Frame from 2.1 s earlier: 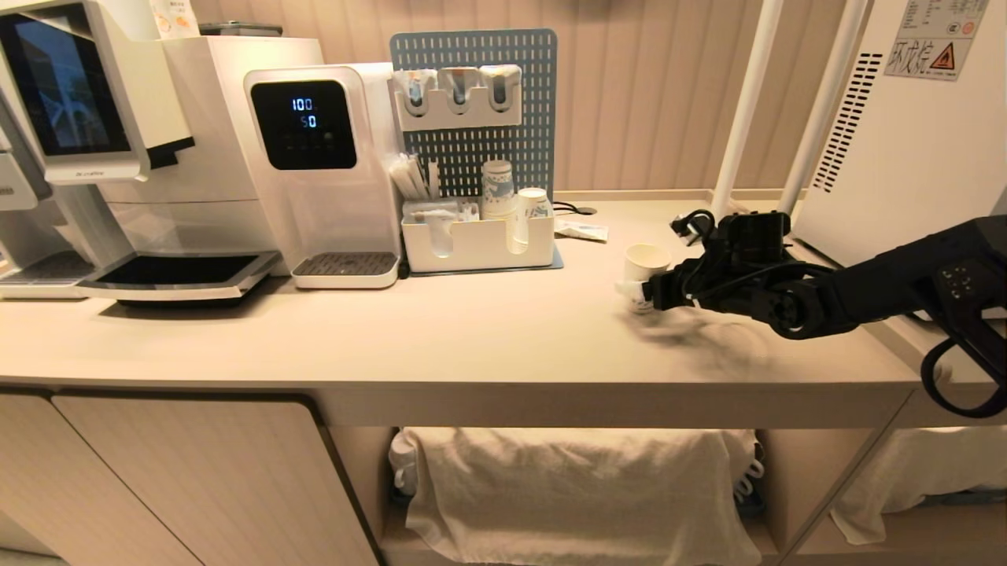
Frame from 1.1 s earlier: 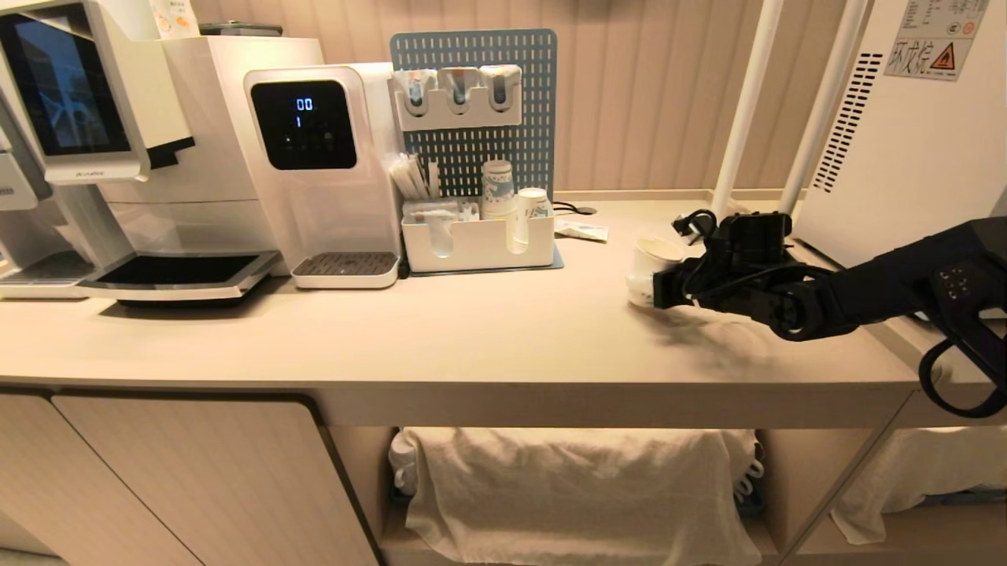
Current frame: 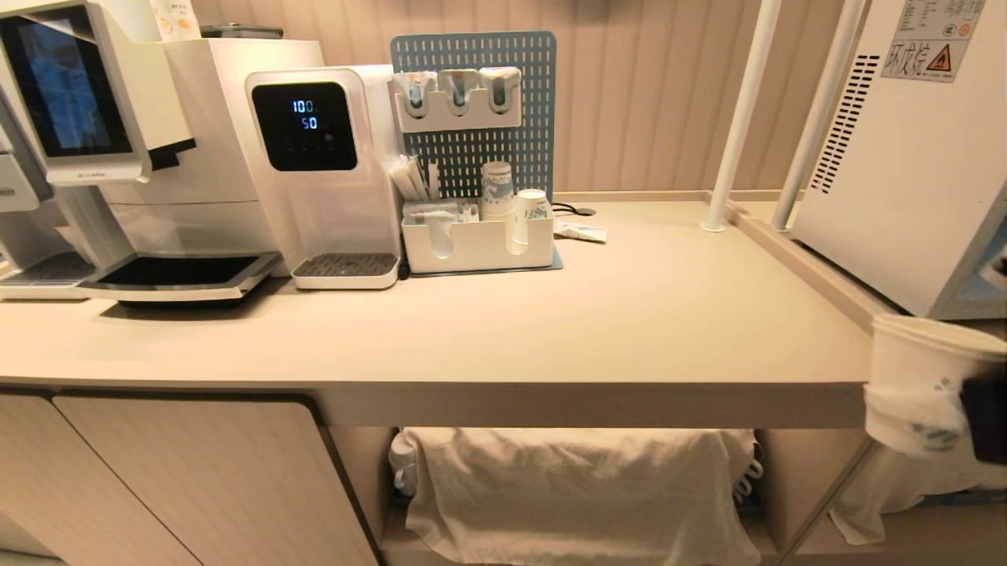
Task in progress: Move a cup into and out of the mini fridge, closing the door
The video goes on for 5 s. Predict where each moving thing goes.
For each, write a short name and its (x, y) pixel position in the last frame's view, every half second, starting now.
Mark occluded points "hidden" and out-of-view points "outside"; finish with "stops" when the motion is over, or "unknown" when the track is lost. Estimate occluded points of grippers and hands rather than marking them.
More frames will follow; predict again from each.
white patterned paper cup: (931, 388) (998, 527) hidden hidden hidden hidden hidden hidden hidden hidden hidden
white-framed glass fridge door: hidden hidden hidden hidden hidden hidden hidden (996, 307) (987, 283) (969, 242) (956, 223)
robot's right gripper: (930, 405) (683, 397) outside stops

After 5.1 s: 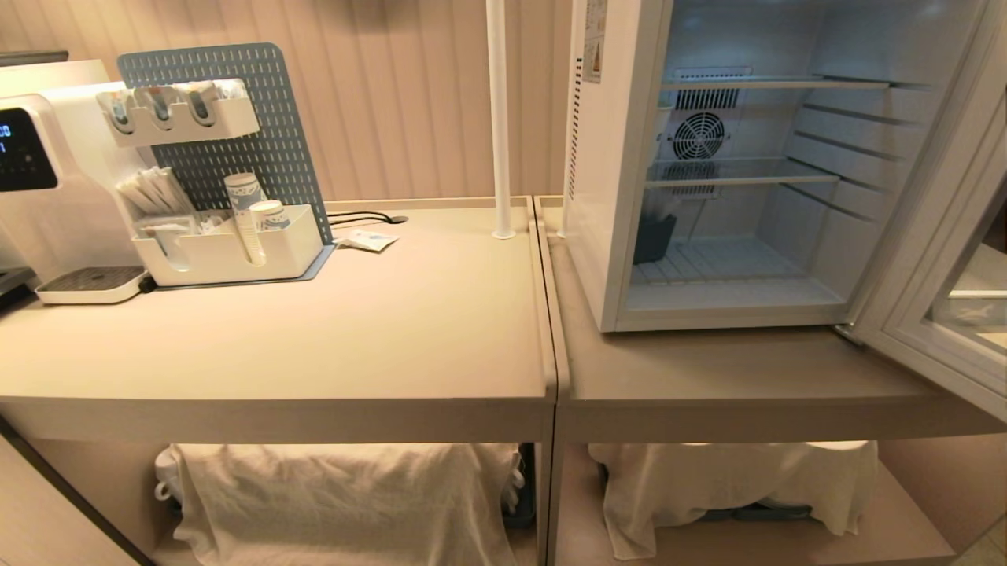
white patterned paper cup: hidden hidden (887, 266) (817, 248) (753, 233) (740, 236) (727, 239) (723, 241) stops
robot's right gripper: outside outside (927, 284) (777, 279) (749, 240) (736, 249) (727, 251) (723, 255) (726, 256) (769, 280) (844, 287)

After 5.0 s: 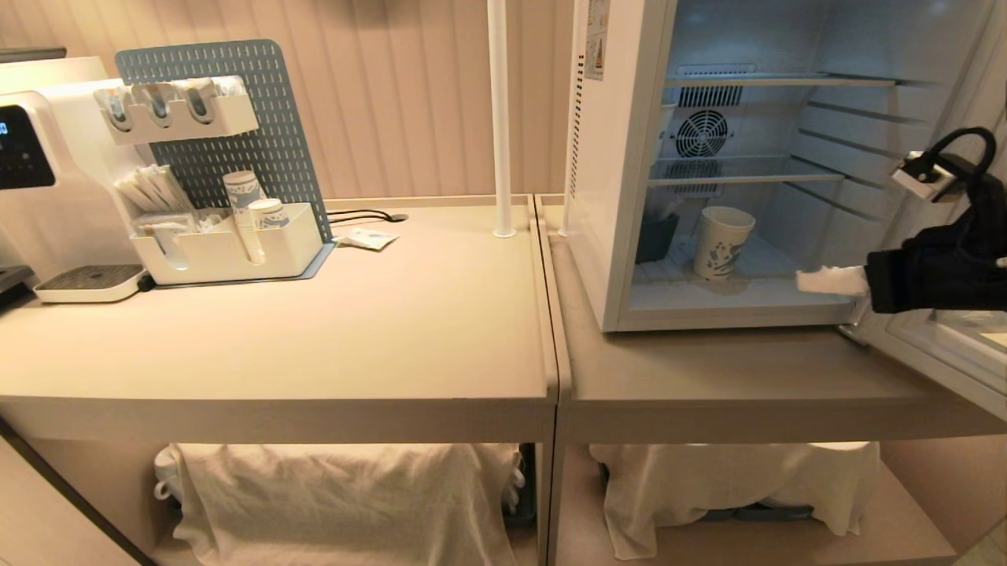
white patterned paper cup: (721, 244) (721, 244) (721, 244) (721, 244) (721, 244) (721, 244) (721, 244) (715, 239) (688, 219) (675, 214) (649, 214)
white-framed glass fridge door: (954, 220) (954, 220) (954, 220) (954, 220) (954, 220) (954, 220) (954, 220) (951, 214) (936, 184) (920, 178) (902, 178)
robot's right gripper: (844, 287) (984, 383) outside stops

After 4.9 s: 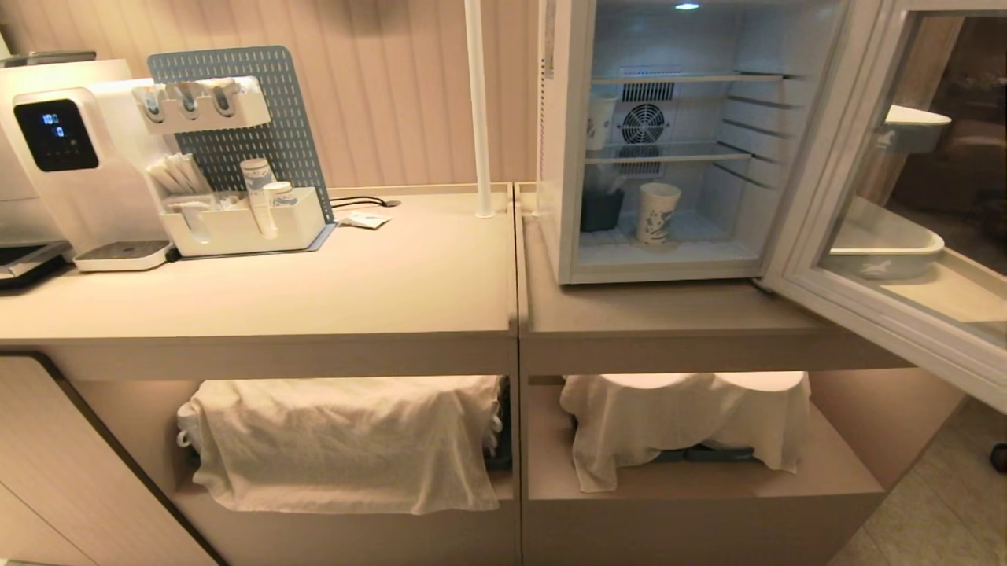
white patterned paper cup: (656, 214) (604, 215) (552, 217) (513, 217) (497, 217) stops
white-framed glass fridge door: (906, 178) (875, 182) (833, 184) (792, 185) (773, 186) (773, 186) (773, 186) (773, 186) (759, 189) (704, 198) (582, 195)
robot's right gripper: outside outside outside outside outside outside outside outside (920, 191) (802, 189) (695, 199)

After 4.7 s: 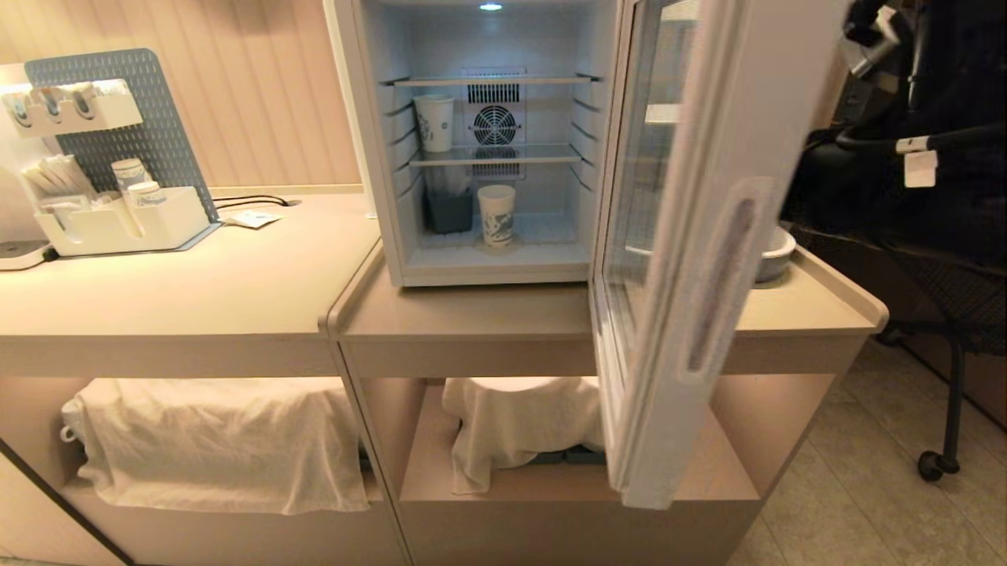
white-framed glass fridge door: (681, 201) (540, 190) (497, 170) (491, 160) (489, 159) (491, 150) stops
robot's right gripper: (746, 190) (713, 196) (729, 169) (650, 163) (596, 167) (565, 199) (614, 226) (882, 263) outside stops

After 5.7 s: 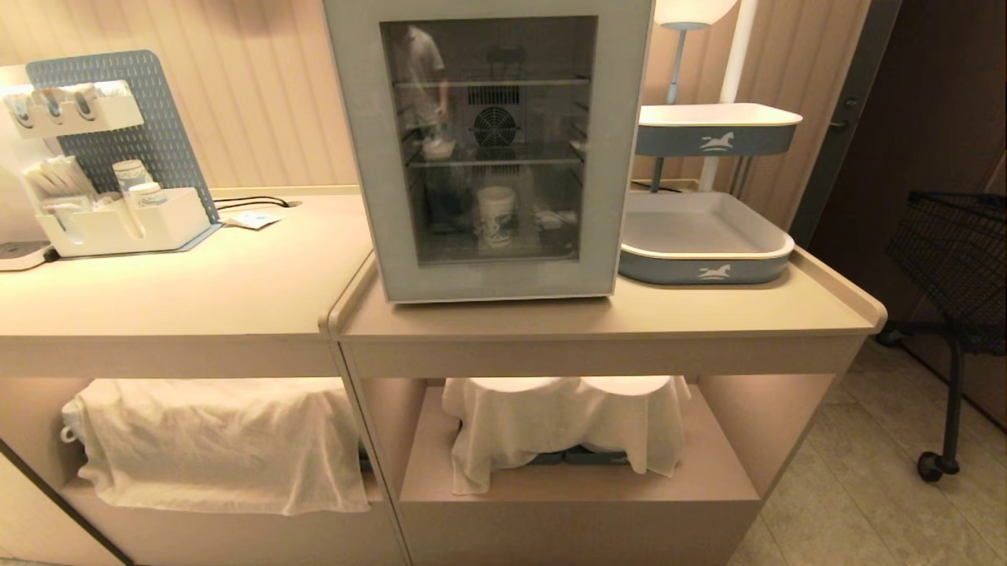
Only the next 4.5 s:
robot's left gripper: outside outside outside outside outside outside (112, 78) (203, 146) (250, 168) (294, 195)

